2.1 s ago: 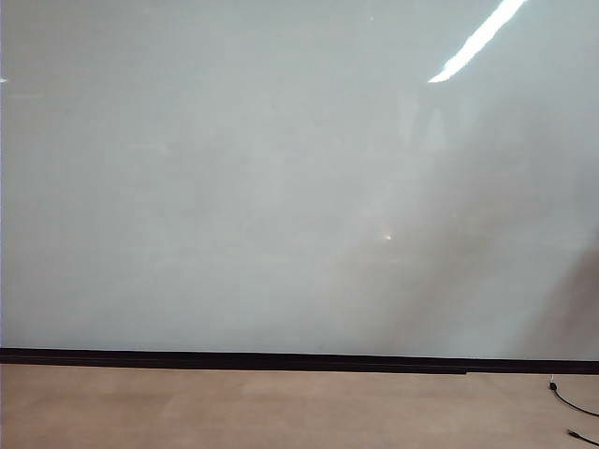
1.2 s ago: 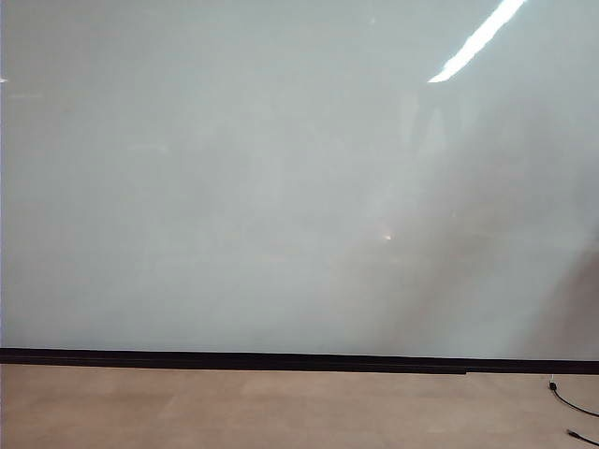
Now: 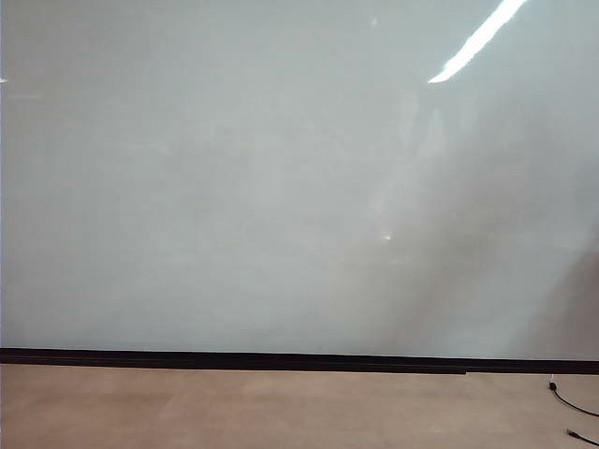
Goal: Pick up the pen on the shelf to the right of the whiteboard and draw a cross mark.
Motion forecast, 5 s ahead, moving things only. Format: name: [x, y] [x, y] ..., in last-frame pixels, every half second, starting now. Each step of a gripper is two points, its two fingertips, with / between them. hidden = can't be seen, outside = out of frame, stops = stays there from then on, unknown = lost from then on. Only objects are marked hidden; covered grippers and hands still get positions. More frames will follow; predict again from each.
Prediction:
white marker pen with black label: hidden hidden hidden hidden hidden [464, 125] [361, 114] [302, 104] [301, 107] [311, 118] [347, 149]
robot's right gripper: outside outside outside outside outside [464, 114]/[470, 118] [367, 107]/[371, 111] [308, 102]/[312, 106] [306, 101]/[310, 105] [322, 114]/[326, 118] [357, 151]/[362, 155]

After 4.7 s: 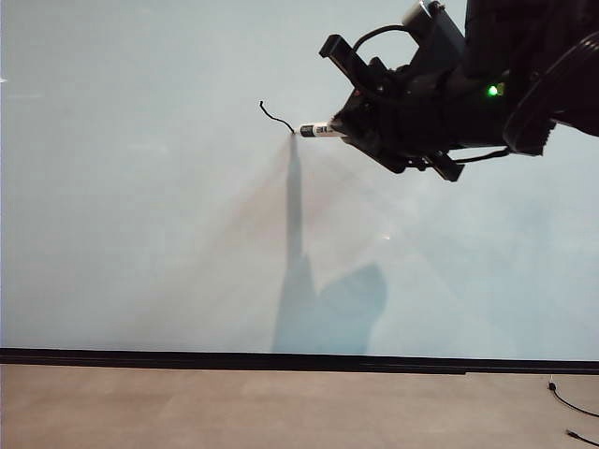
white marker pen with black label: [328, 130] [364, 166] [356, 168] [283, 162] [290, 160] [310, 140] [329, 118] [359, 85] [377, 58] [412, 45] [504, 71]
robot's right gripper: [337, 126]/[341, 130] [374, 167]/[378, 171] [358, 160]/[363, 164] [290, 153]/[296, 154] [302, 150]/[307, 151] [317, 129]/[322, 128] [342, 103]/[347, 102] [370, 66]/[376, 65] [386, 40]/[392, 39] [420, 9]/[426, 9] [538, 41]/[545, 40]

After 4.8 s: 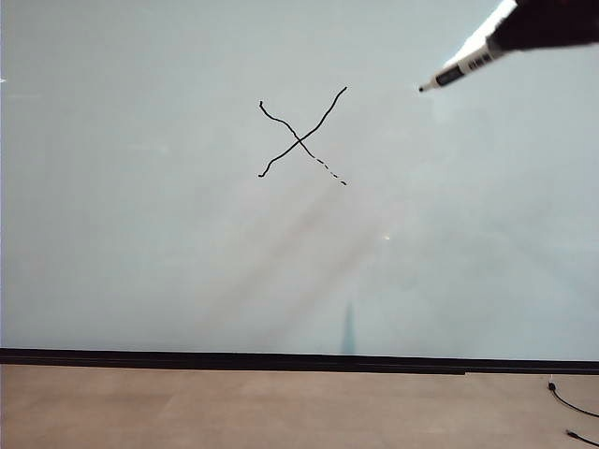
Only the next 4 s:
white marker pen with black label: [475, 61] [538, 82] [557, 105] [574, 131] [590, 167] [597, 157] hidden hidden hidden
robot's right gripper: [499, 29]/[505, 28] [570, 52]/[577, 51] outside outside outside outside outside outside outside

